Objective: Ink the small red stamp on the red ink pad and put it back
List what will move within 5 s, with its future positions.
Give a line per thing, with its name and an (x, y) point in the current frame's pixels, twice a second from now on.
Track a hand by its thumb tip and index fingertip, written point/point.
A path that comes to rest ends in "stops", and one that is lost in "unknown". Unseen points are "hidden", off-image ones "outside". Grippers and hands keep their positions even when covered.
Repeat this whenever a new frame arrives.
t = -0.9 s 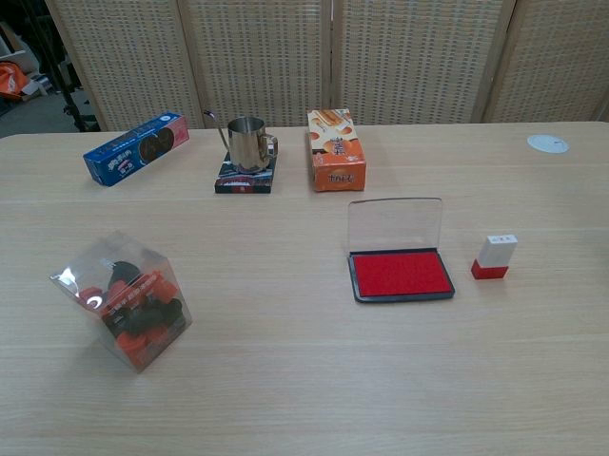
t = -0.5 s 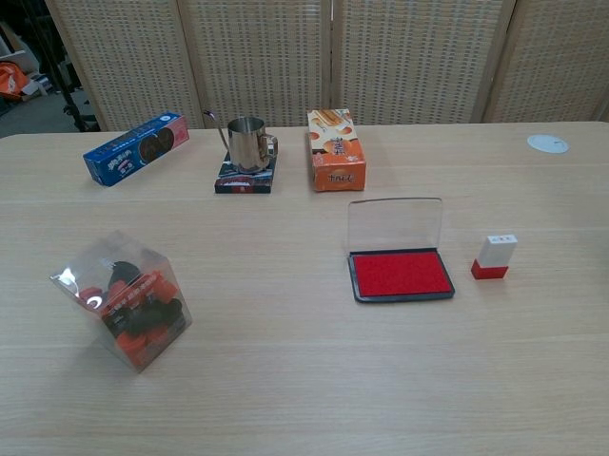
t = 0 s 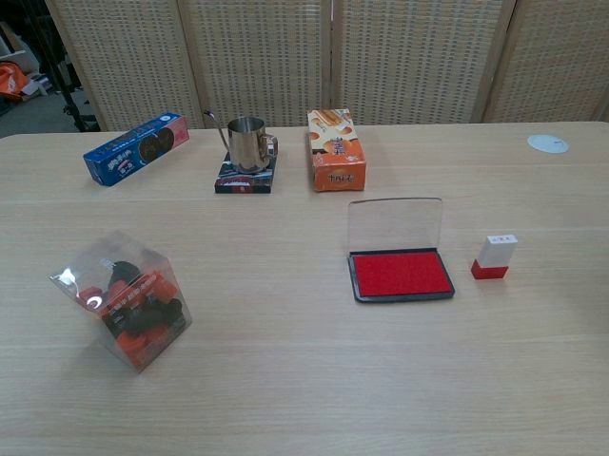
small red and white stamp: (494, 257) (494, 257) (494, 257) (494, 257) (494, 257) (494, 257) (494, 257) (494, 257) (490, 254) (458, 233) (414, 234)
robot hand: outside (586, 213)/(526, 121) (558, 237)/(514, 176) (533, 247)/(503, 209) (523, 249)/(497, 219) (517, 250)/(495, 226) (512, 251)/(494, 231) (506, 248)/(495, 237) (502, 245)/(493, 235) (473, 224)/(462, 212) (427, 224)/(415, 214)

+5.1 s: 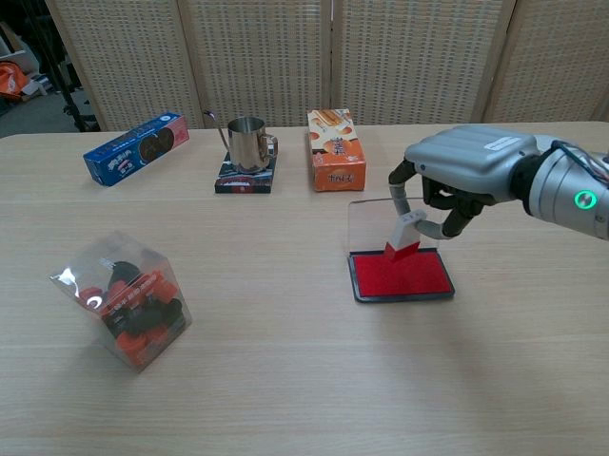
small red and white stamp: (405, 236) (402, 253) (407, 258) (407, 259) (409, 260) (411, 251) (429, 229) (493, 218) (516, 235) (519, 244) (521, 250)
robot hand: (418, 225)/(405, 216) (408, 244)/(399, 235) (415, 250)/(404, 240) (416, 252)/(405, 241) (418, 253)/(407, 242) (421, 245)/(410, 234) (441, 220)/(431, 210) (506, 208)/(497, 199) (530, 226)/(520, 217) (531, 235)/(522, 226) (535, 243)/(525, 234)

